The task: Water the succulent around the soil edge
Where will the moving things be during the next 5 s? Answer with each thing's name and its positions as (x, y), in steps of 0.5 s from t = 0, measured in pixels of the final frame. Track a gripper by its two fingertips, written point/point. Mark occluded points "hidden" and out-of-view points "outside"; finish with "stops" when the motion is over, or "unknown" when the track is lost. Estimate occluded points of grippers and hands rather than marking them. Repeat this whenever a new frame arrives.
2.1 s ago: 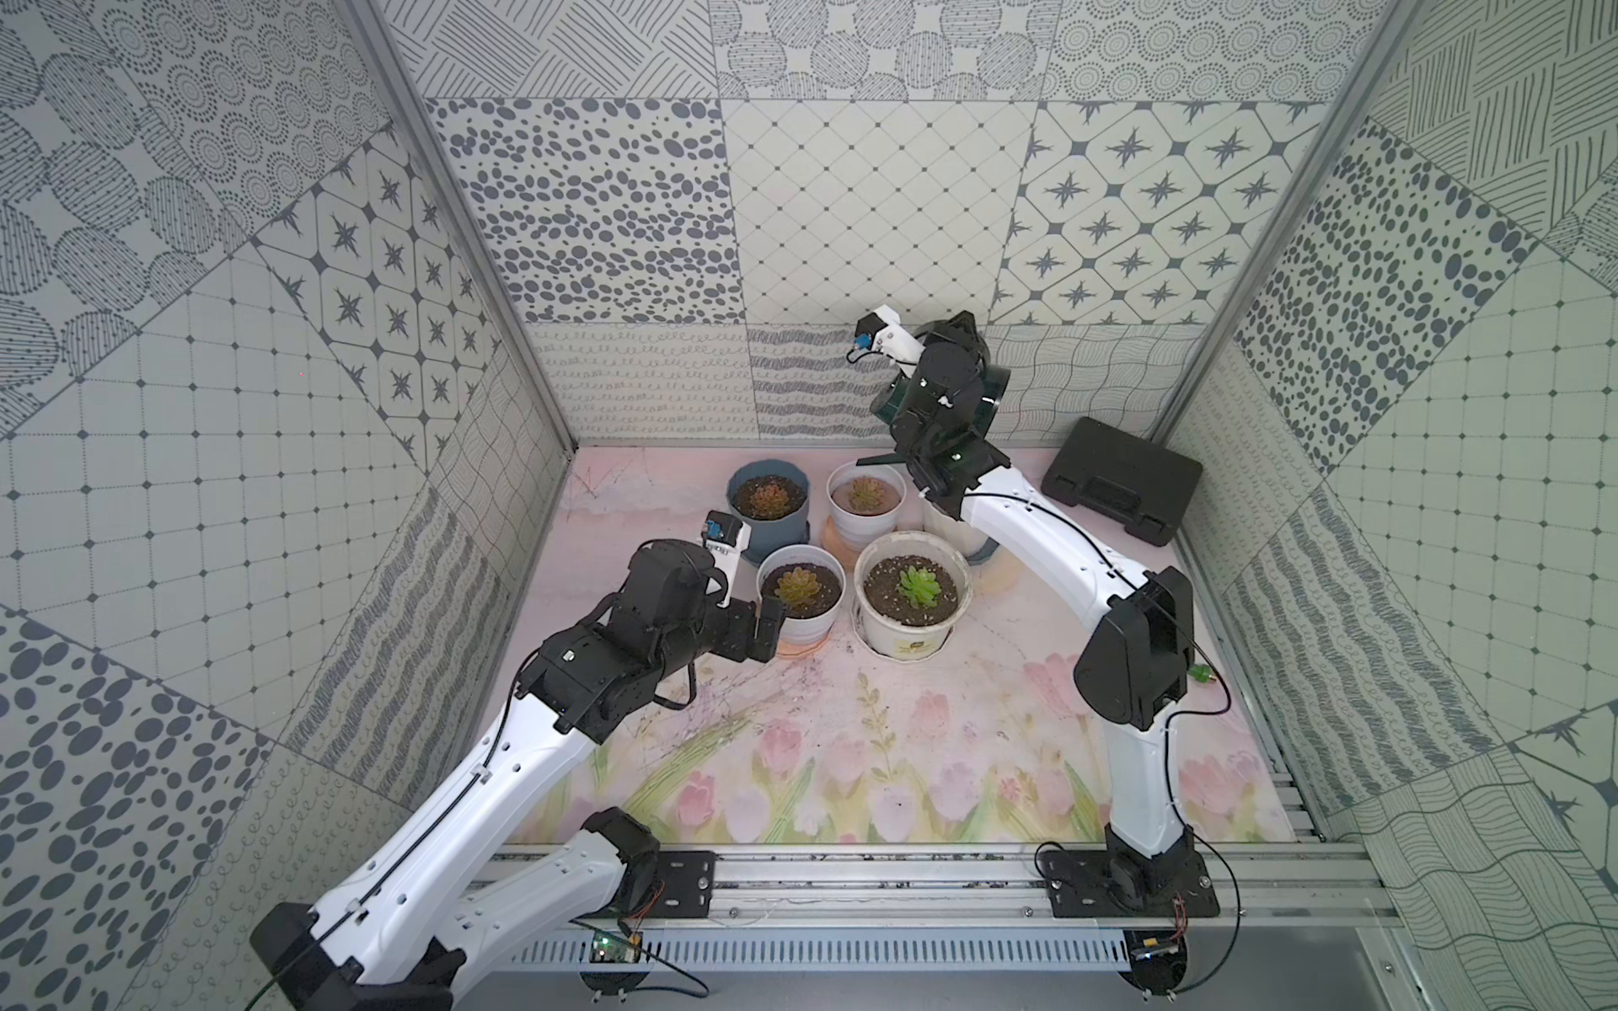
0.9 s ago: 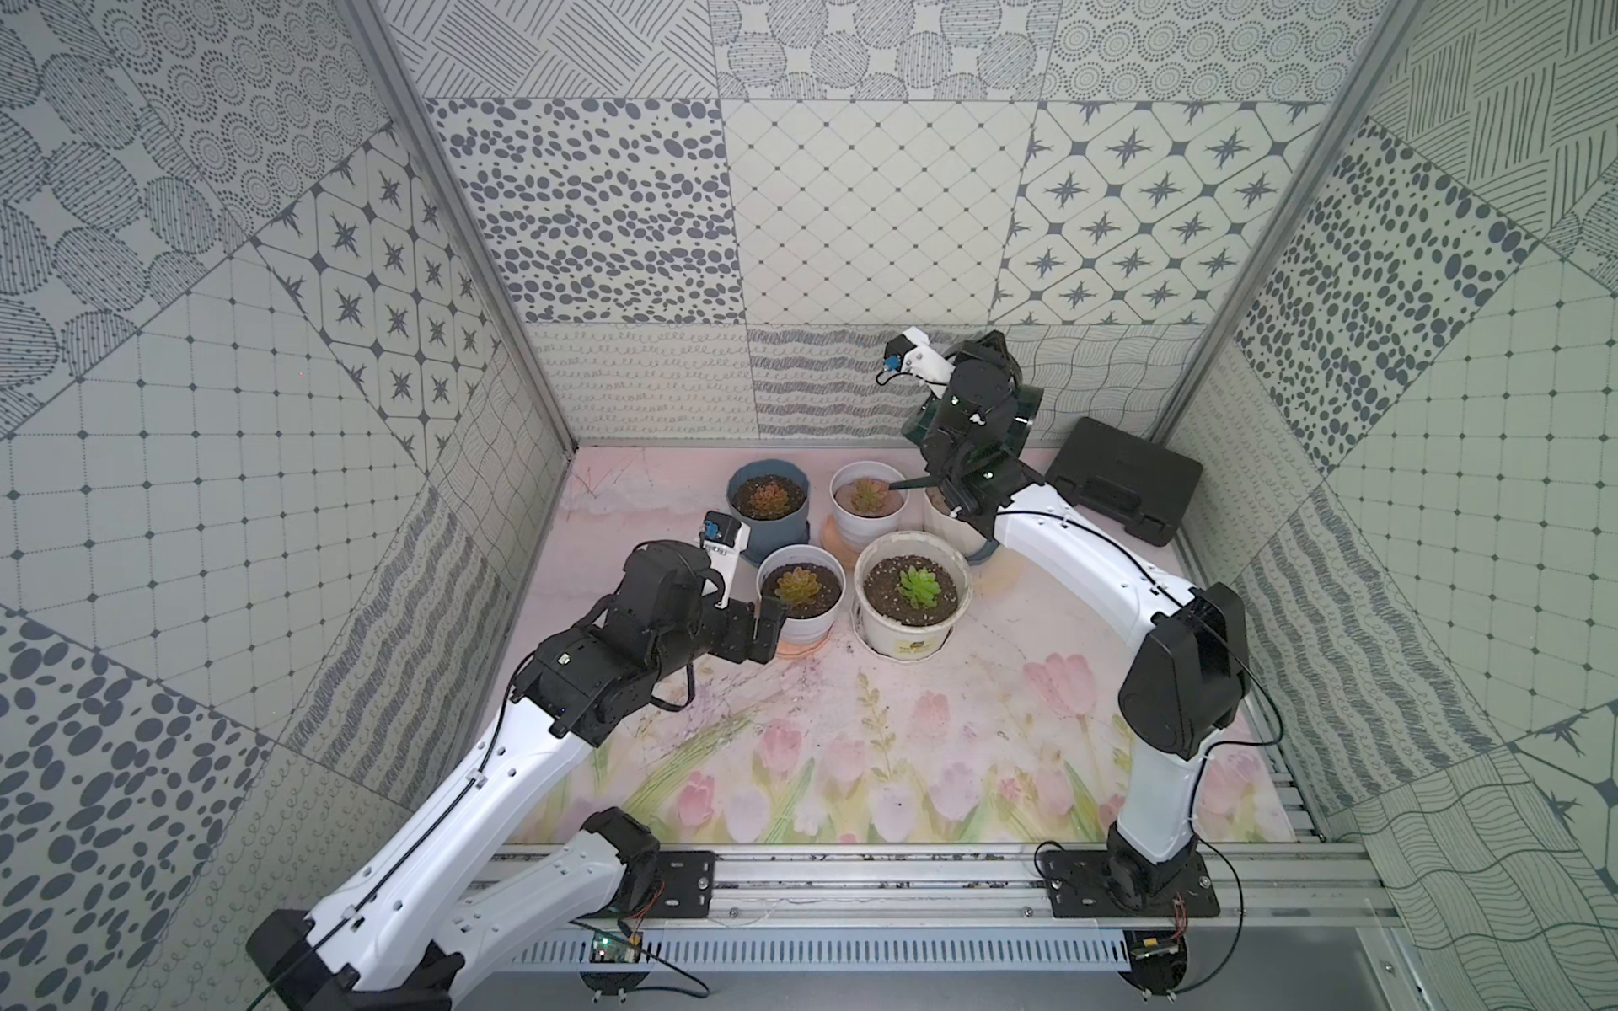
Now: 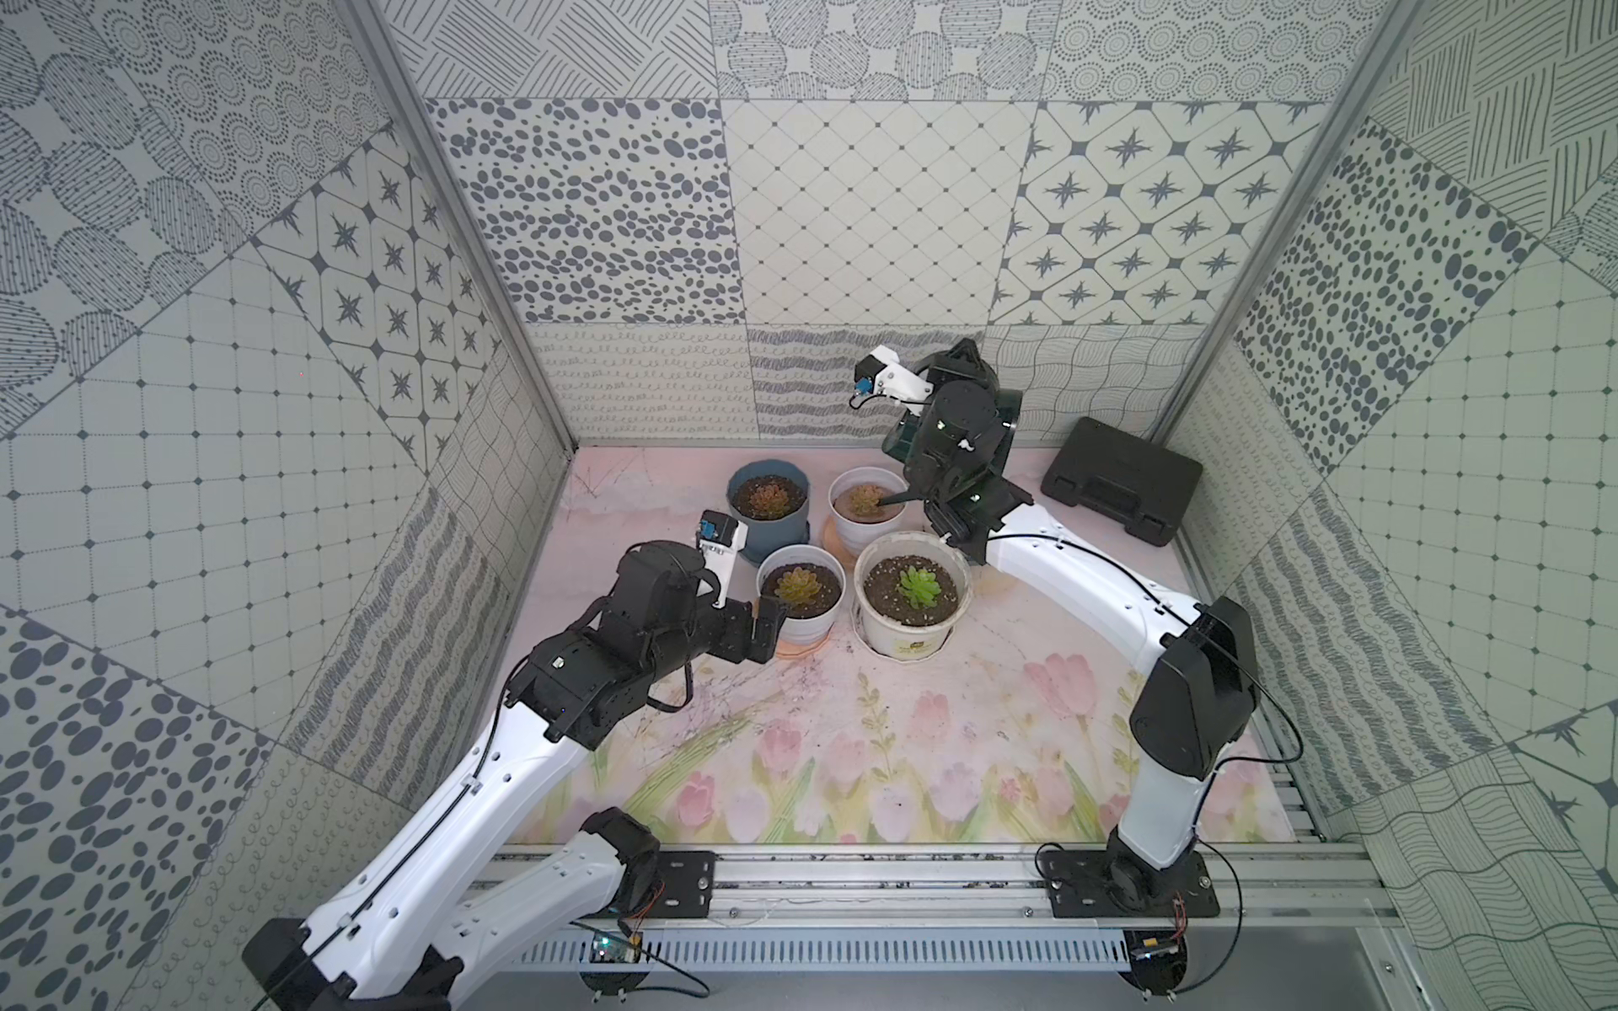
dark green watering can: (953, 432) (947, 437) (928, 443) (917, 435) (911, 434) (948, 463) (1015, 533) (1014, 574) (1008, 571) (969, 598) (922, 635)
robot's left gripper: (720, 585)/(787, 606) (720, 585)/(787, 605) (715, 583)/(783, 603) (714, 583)/(781, 601) (713, 583)/(781, 601) (713, 583)/(781, 600) (745, 575)/(805, 587) (852, 551)/(910, 559) (897, 498)/(908, 496) (823, 508)/(835, 505) (846, 508)/(856, 510)
robot's right gripper: (969, 345)/(971, 340) (954, 353)/(956, 347) (935, 359)/(936, 353) (928, 348)/(930, 342) (910, 343)/(911, 337) (1034, 376)/(1039, 371) (1148, 503)/(1159, 503) (1144, 554)/(1154, 556) (1134, 560)/(1144, 562) (1067, 602)/(1109, 589) (1034, 596)/(1073, 568)

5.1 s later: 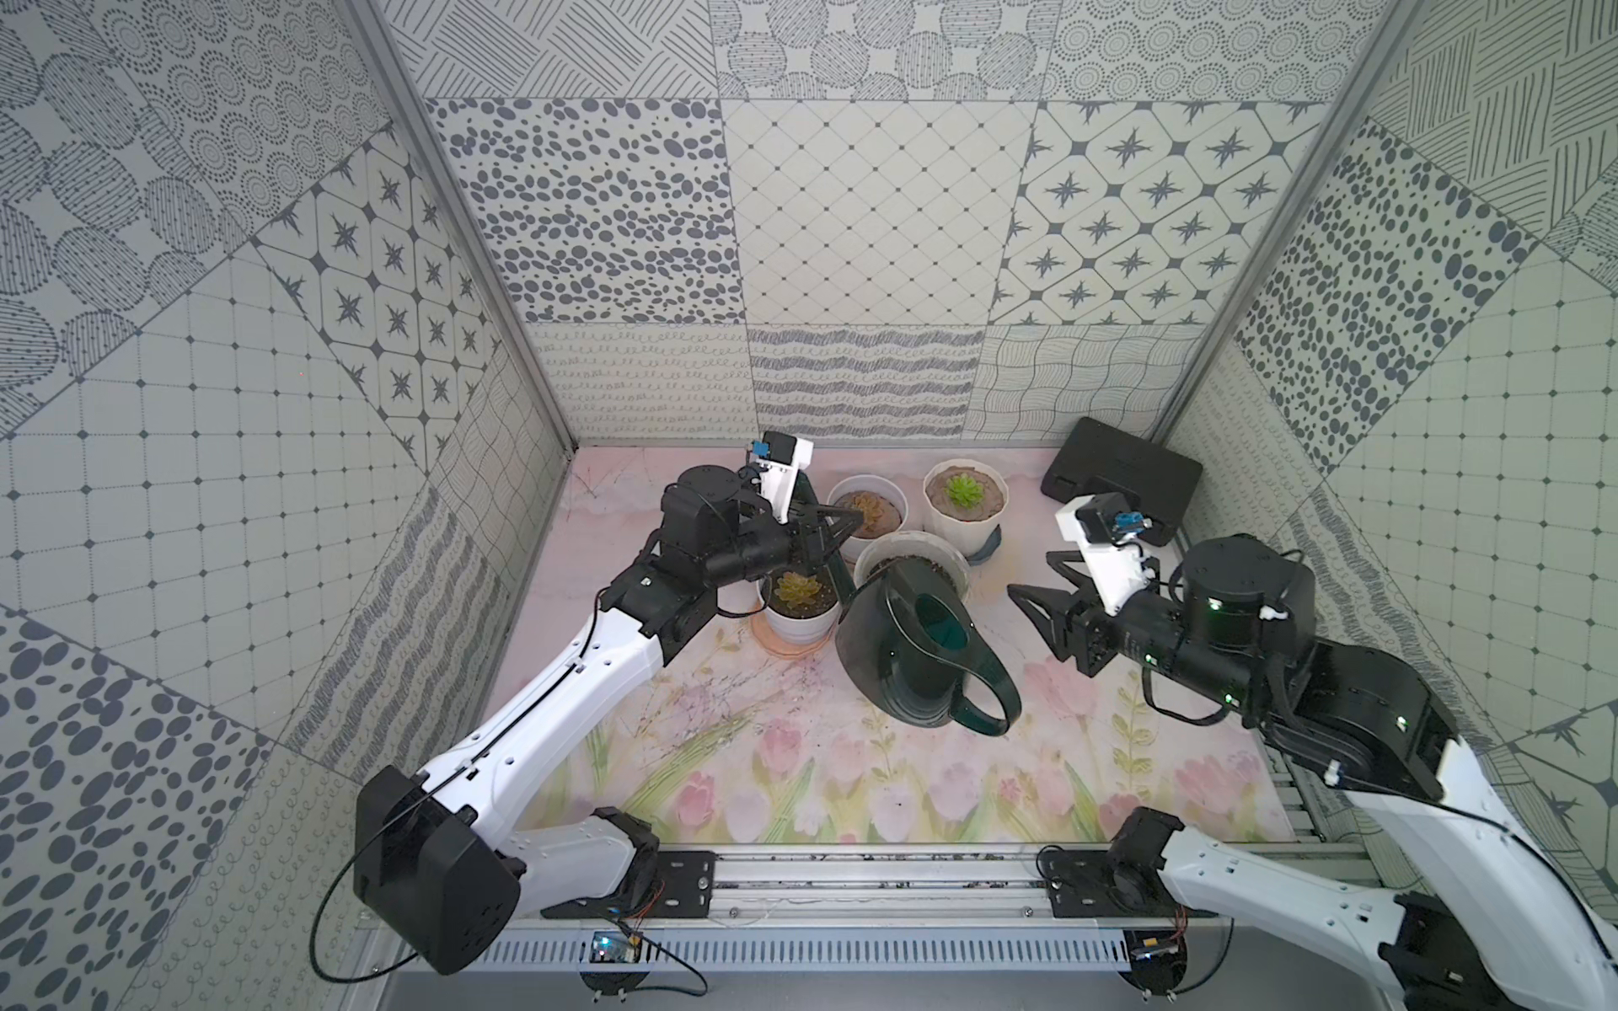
dark green watering can: (913, 642) (898, 669) (899, 674) (893, 670) (940, 618) (986, 573) (1002, 552) (980, 526) (824, 502) (686, 568) (666, 604)
robot's left gripper: (854, 515)/(863, 518) (897, 523)/(900, 530) (920, 530)/(921, 538) (938, 532)/(939, 539) (853, 477)/(894, 506) (838, 537)/(896, 573) (901, 501)/(930, 514) (879, 465)/(888, 467) (678, 420)/(688, 422) (555, 522)/(565, 523) (553, 542)/(562, 545)
robot's right gripper: (1009, 589)/(1046, 559) (916, 570)/(936, 551) (883, 574)/(895, 555) (875, 570)/(881, 561) (985, 545)/(999, 545) (1088, 524)/(1103, 533) (1105, 526)/(1118, 538) (1078, 528)/(1111, 554) (1091, 581)/(1146, 577) (1063, 626)/(1125, 605) (1049, 655)/(1108, 634)

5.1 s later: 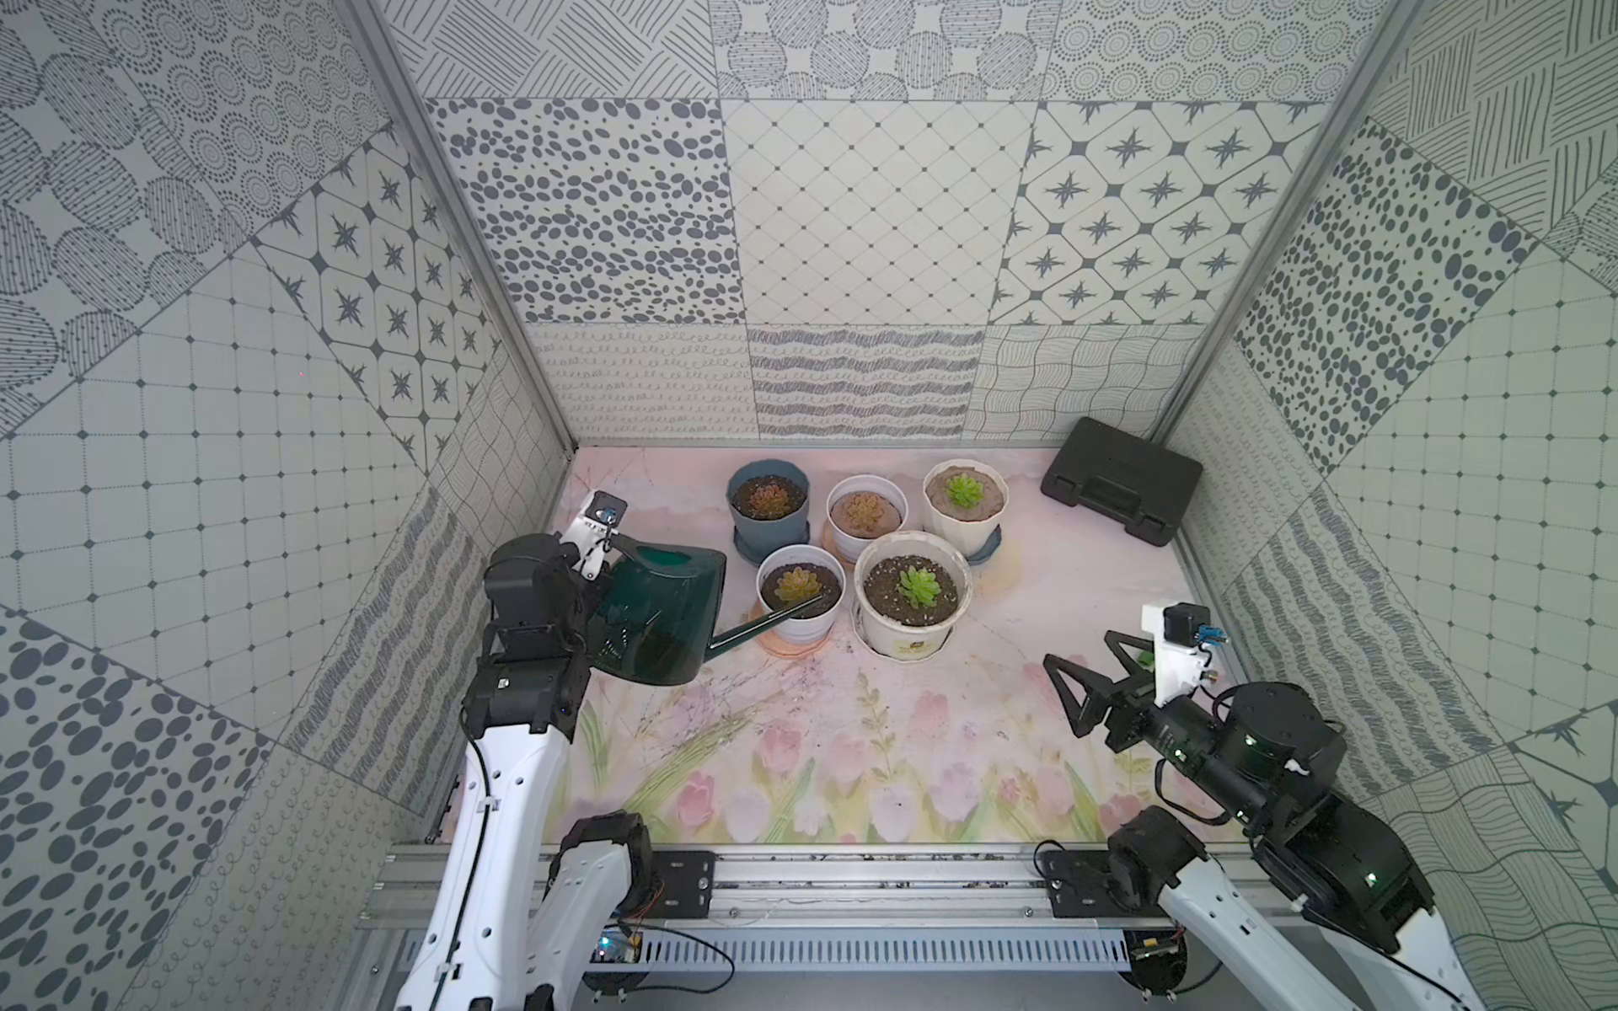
dark green watering can: (662, 612) (657, 579) (670, 548) (686, 538) (705, 527) (715, 510) (715, 502) (705, 498) (683, 505) (660, 523) (658, 546)
robot's left gripper: (556, 535)/(565, 539) (564, 484)/(571, 489) (600, 447)/(606, 453) (635, 429)/(640, 436) (663, 414)/(667, 421) (677, 393)/(680, 400) (679, 386)/(682, 393) (665, 383)/(668, 390) (635, 393)/(638, 400) (598, 415)/(602, 422) (593, 437)/(597, 444)
robot's right gripper: (1046, 657)/(1104, 636) (1041, 659)/(1100, 638) (1042, 658)/(1100, 637) (1040, 658)/(1098, 639) (1040, 658)/(1099, 639) (1040, 658)/(1099, 639) (1040, 658)/(1099, 639) (1040, 658)/(1099, 640) (1040, 658)/(1099, 640) (1025, 666)/(1078, 645) (976, 678)/(1012, 648)

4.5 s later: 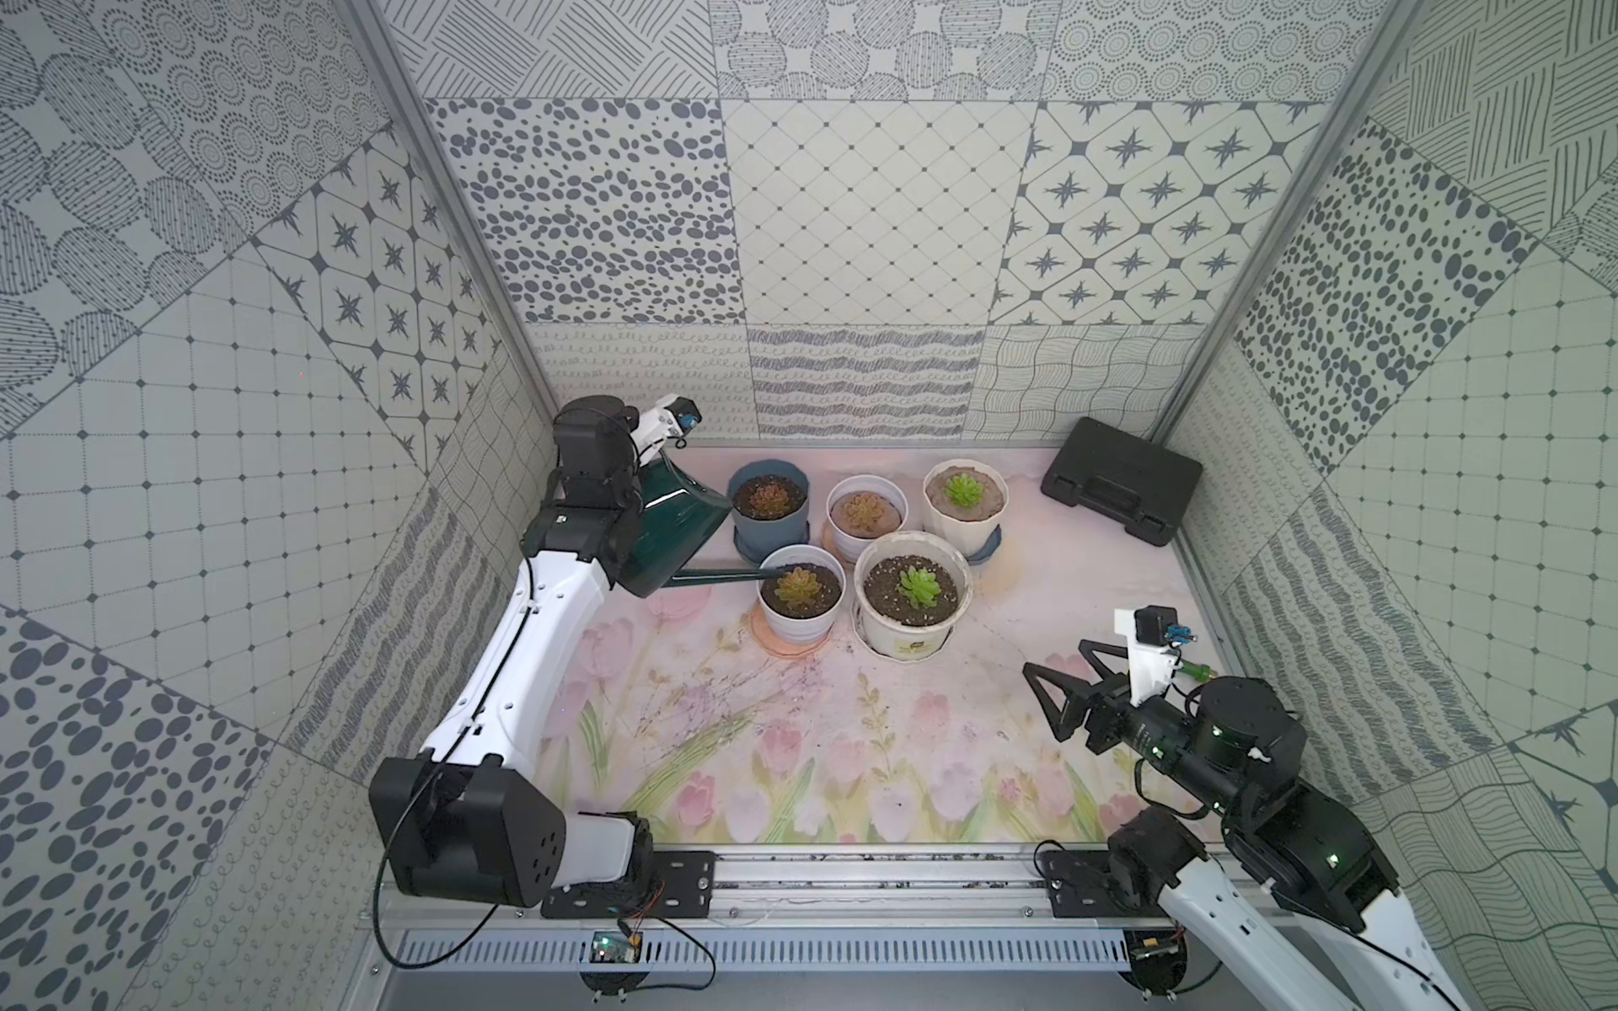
dark green watering can: (660, 523) (658, 546) (674, 555) (694, 542) (706, 524) (713, 509) (712, 501) (695, 504) (678, 508) (661, 519) (654, 526)
robot's left gripper: (598, 415)/(602, 422) (593, 437)/(597, 444) (619, 439)/(623, 446) (641, 420)/(645, 427) (658, 409)/(662, 416) (669, 394)/(672, 401) (667, 390)/(670, 397) (641, 391)/(645, 398) (625, 401)/(629, 408) (598, 410)/(602, 416) (587, 422)/(591, 428)
robot's right gripper: (1025, 666)/(1078, 645) (976, 678)/(1012, 648) (958, 667)/(991, 637) (956, 661)/(991, 632) (966, 651)/(1004, 623) stops

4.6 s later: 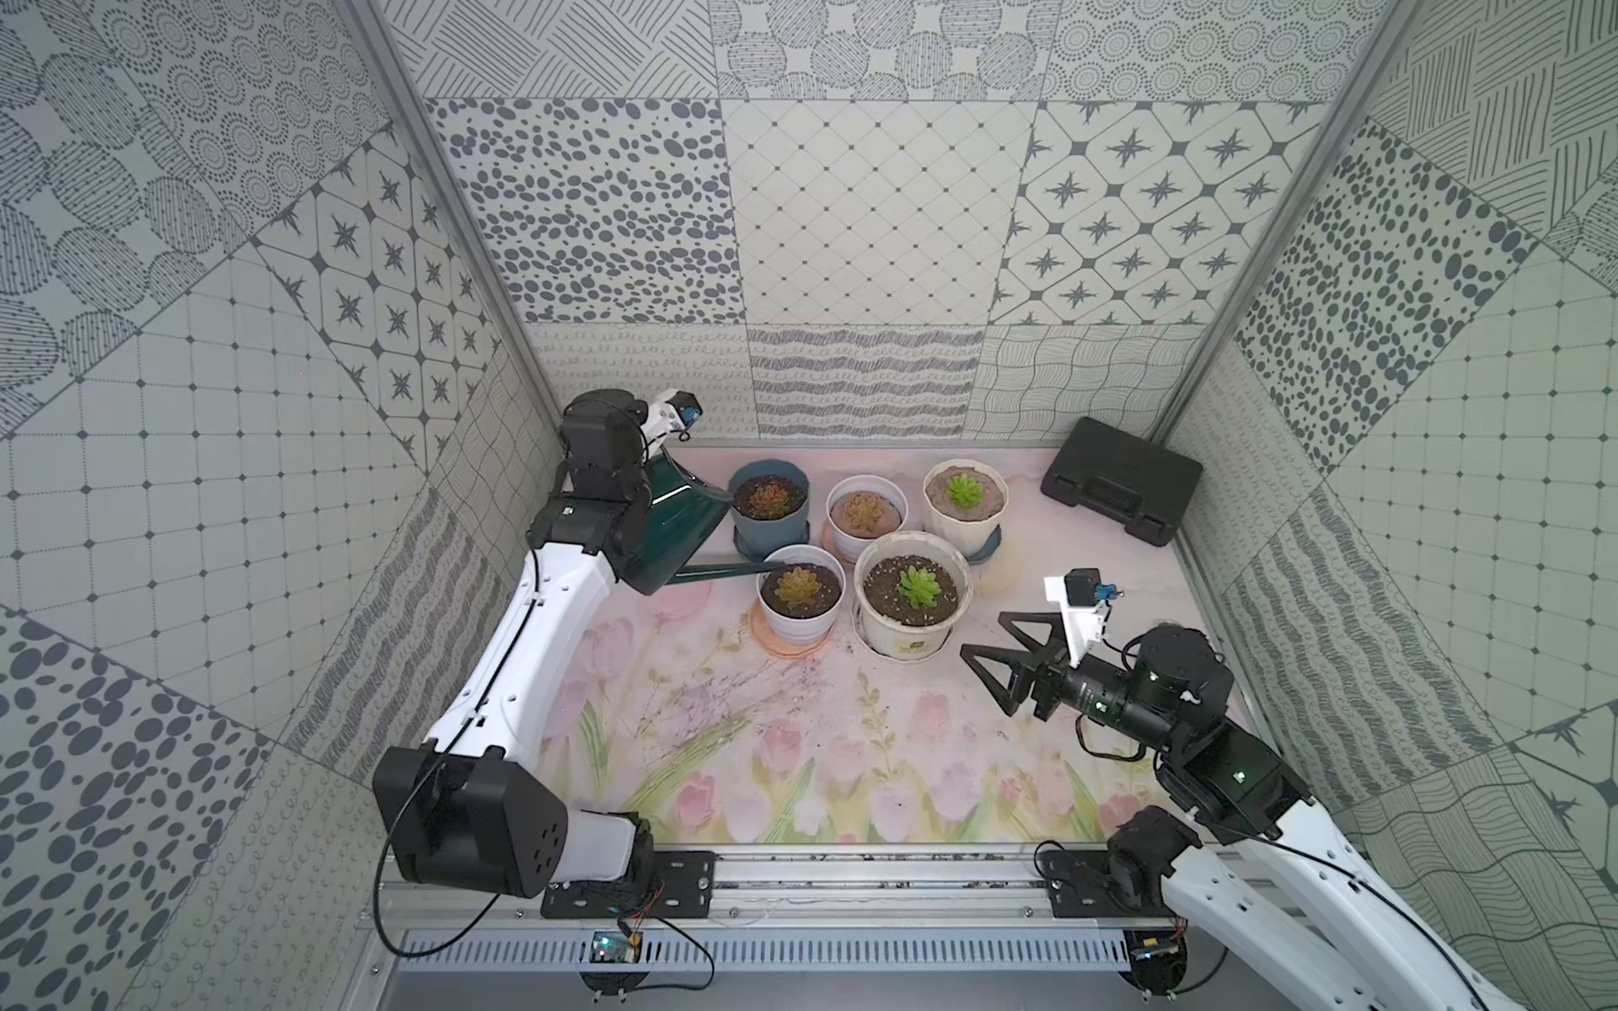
dark green watering can: (657, 521) (653, 527) (649, 533) (659, 537) (683, 532) (709, 523) (735, 511) (738, 493) (711, 483) (689, 486) (671, 496)
robot's left gripper: (596, 414)/(600, 421) (586, 424)/(590, 431) (578, 417)/(582, 424) (601, 422)/(605, 429) (636, 418)/(639, 425) (674, 402)/(677, 409) (705, 392)/(707, 400) (708, 370)/(710, 378) (674, 369)/(676, 376) (646, 371)/(648, 378) (627, 376)/(630, 383)

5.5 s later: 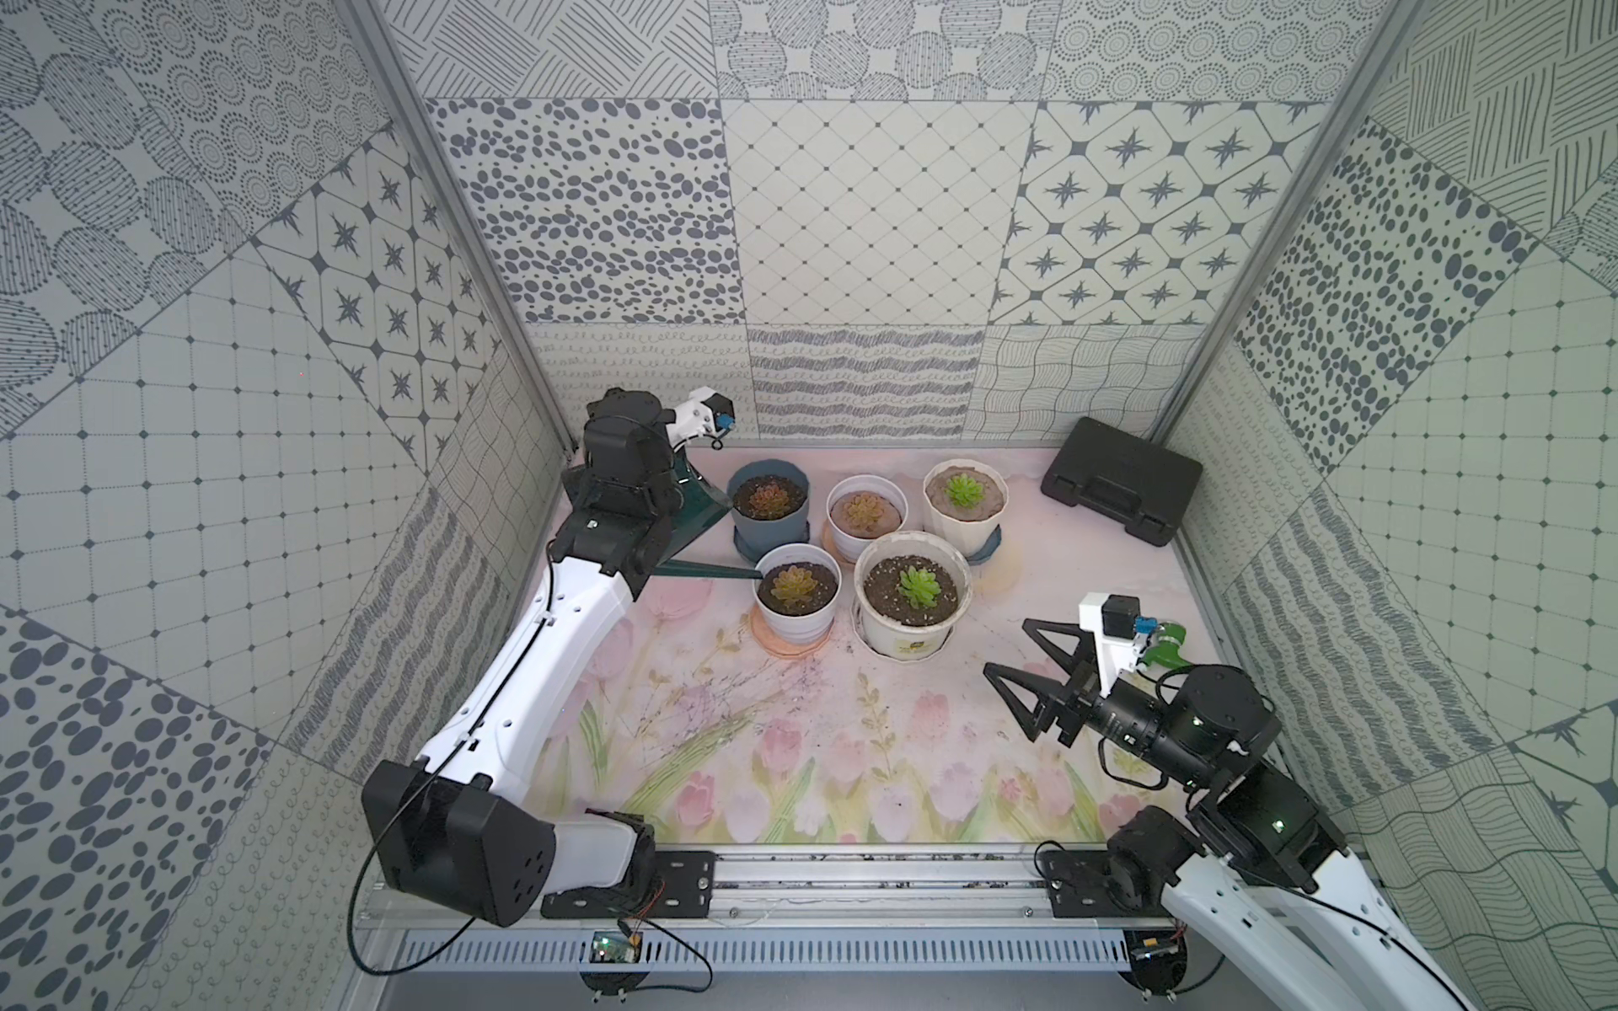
dark green watering can: (657, 511) (675, 520) (705, 518) (748, 508) (741, 483) (691, 487) (653, 468) (646, 452) (652, 465) (670, 464) (685, 457)
robot's left gripper: (615, 389)/(617, 396) (645, 396)/(647, 403) (694, 388)/(695, 395) (742, 380)/(742, 388) (708, 360)/(710, 368) (584, 405)/(591, 410) (530, 427)/(539, 428) (530, 417)/(538, 419) (562, 403)/(568, 407) (597, 369)/(603, 374) (619, 367)/(624, 372)

